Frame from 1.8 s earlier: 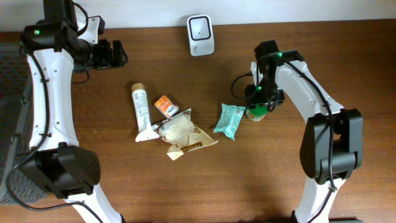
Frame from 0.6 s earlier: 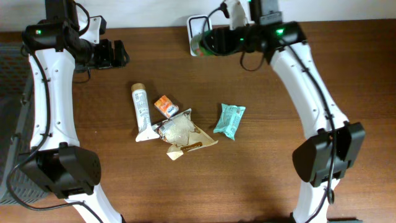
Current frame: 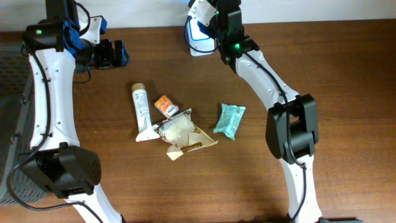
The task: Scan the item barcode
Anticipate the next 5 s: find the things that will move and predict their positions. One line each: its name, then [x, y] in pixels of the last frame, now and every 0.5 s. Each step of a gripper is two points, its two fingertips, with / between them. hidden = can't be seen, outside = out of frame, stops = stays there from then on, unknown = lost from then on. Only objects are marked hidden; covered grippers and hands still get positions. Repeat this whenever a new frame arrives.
green-lidded jar: hidden [206, 11] [218, 42] [230, 73] [276, 93] [290, 95] [290, 95] hidden hidden hidden [290, 95]
teal packet: [230, 121] [230, 121] [230, 121] [230, 121] [230, 121] [230, 121] [230, 121] [236, 120] [244, 119] stops
robot's right gripper: [202, 12]/outside [203, 21]/[205, 7] [189, 28]/[192, 15] [198, 82]/[203, 70] [283, 91]/[294, 86] [282, 70]/[309, 70] [222, 99]/[222, 99] [244, 126]/[244, 126] [246, 111]/[246, 111] [244, 108]/[245, 108] [248, 110]/[249, 110]

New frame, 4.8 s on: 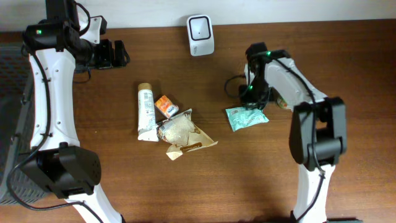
teal packet: [246, 118] [247, 118] [239, 109] [238, 104] [240, 101] [234, 101] [219, 106] [221, 105] stops
robot's left gripper: [99, 64]/[129, 59] [99, 64]/[129, 59] [99, 64]/[129, 59] [99, 64]/[129, 59] [99, 64]/[129, 59] [99, 64]/[129, 59] [99, 64]/[129, 59] [99, 64]/[129, 59] [99, 64]/[129, 59] [111, 57]/[138, 53] [210, 89]/[210, 89]
robot's right gripper: [248, 109]/[249, 109] [246, 99]/[257, 99] [255, 116]/[267, 117] [240, 110]/[248, 110] [259, 101]/[268, 101] [240, 94]/[249, 93] [215, 100]/[222, 100] [216, 121]/[224, 120] [231, 102]/[238, 102] [234, 97]/[247, 99] [233, 101]/[246, 103]

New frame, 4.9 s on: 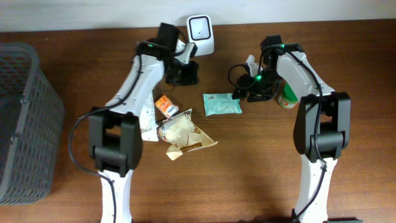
teal packet: [222, 104] [222, 104] [223, 103] [221, 104] [236, 83] [234, 40] [217, 13] [209, 10] [208, 14] [228, 38] [263, 76]
robot's left gripper: [198, 80]/[198, 80] [213, 96]/[213, 96] [212, 102]/[212, 102] [212, 102]/[212, 102] [158, 57]/[160, 57] [107, 72]/[136, 63] stops
robot's right gripper: [233, 98]/[246, 100] [233, 101]/[245, 103] [228, 99]/[238, 102] [226, 102]/[228, 103] [244, 74]/[244, 74] [248, 53]/[248, 53] [213, 1]/[213, 1] [211, 15]/[211, 15] [210, 16]/[210, 16] [220, 3]/[220, 3] [261, 97]/[261, 97]

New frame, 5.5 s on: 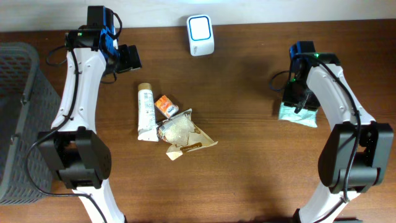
tan pouch with clear window: [184, 134] [190, 135] [197, 136] [202, 136] [209, 131] [218, 126] [217, 125] [210, 125] [209, 125] [207, 126] [201, 127]
robot's left gripper: [106, 73]/[136, 63] [106, 73]/[136, 63] [106, 73]/[136, 63] [106, 73]/[136, 63] [106, 73]/[136, 63] [108, 72]/[137, 63] [179, 95]/[179, 95] [192, 120]/[192, 120] [185, 126]/[185, 126] [185, 127]/[185, 127] [180, 127]/[180, 127]
robot's right gripper: [292, 105]/[305, 108] [193, 100]/[195, 99] [212, 139]/[212, 139] [193, 137]/[193, 137] [200, 137]/[205, 138] [243, 101]/[256, 102] [233, 114]/[233, 114] [221, 109]/[221, 109] [222, 115]/[222, 115] [212, 118]/[222, 122] [199, 122]/[203, 124]

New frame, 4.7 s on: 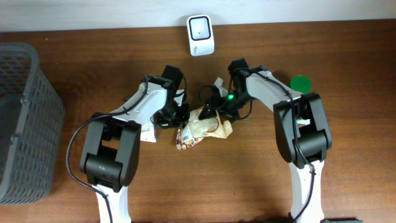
tan pouch with clear window: [205, 126] [198, 127] [196, 129] [207, 115] [217, 101] [225, 105] [233, 114] [223, 105] [223, 107] [219, 113] [219, 115]
robot's left gripper: [184, 127]/[184, 127] [178, 120]/[178, 120] [157, 89]/[157, 89] [125, 83]/[137, 78] [123, 84]/[139, 78] [126, 84]/[142, 78] [133, 83]/[148, 78] [133, 84]/[148, 79] [152, 86]/[166, 82] [153, 85]/[167, 82] [206, 97]/[206, 97]
robot's right gripper: [199, 119]/[210, 123] [199, 124]/[200, 124] [198, 123]/[198, 123] [220, 85]/[220, 85] [218, 89]/[218, 89] [254, 88]/[269, 88] [234, 121]/[243, 118] [198, 116]/[209, 114] [234, 90]/[248, 90] [209, 120]/[224, 119] [229, 97]/[237, 98]

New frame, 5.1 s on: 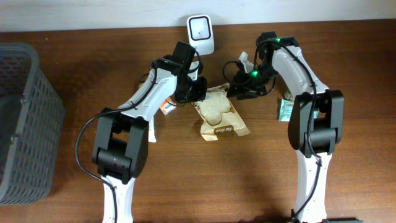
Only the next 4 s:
tan pouch with clear window: [219, 115] [219, 115] [219, 114] [219, 114] [218, 115] [215, 118] [225, 108] [228, 98] [227, 104]
robot's left gripper: [205, 97]/[205, 97] [200, 98]/[200, 98] [202, 96]/[202, 96] [203, 99]/[203, 99] [200, 100]/[200, 100] [194, 88]/[194, 88] [105, 72]/[130, 60] [96, 76]/[124, 63] [96, 76]/[124, 63]
robot's right gripper: [228, 96]/[236, 97] [227, 95]/[235, 97] [227, 95]/[235, 97] [217, 97]/[228, 100] [206, 102]/[212, 105] [204, 105]/[204, 105] [226, 85]/[226, 85] [232, 77]/[232, 77] [222, 82]/[222, 82]

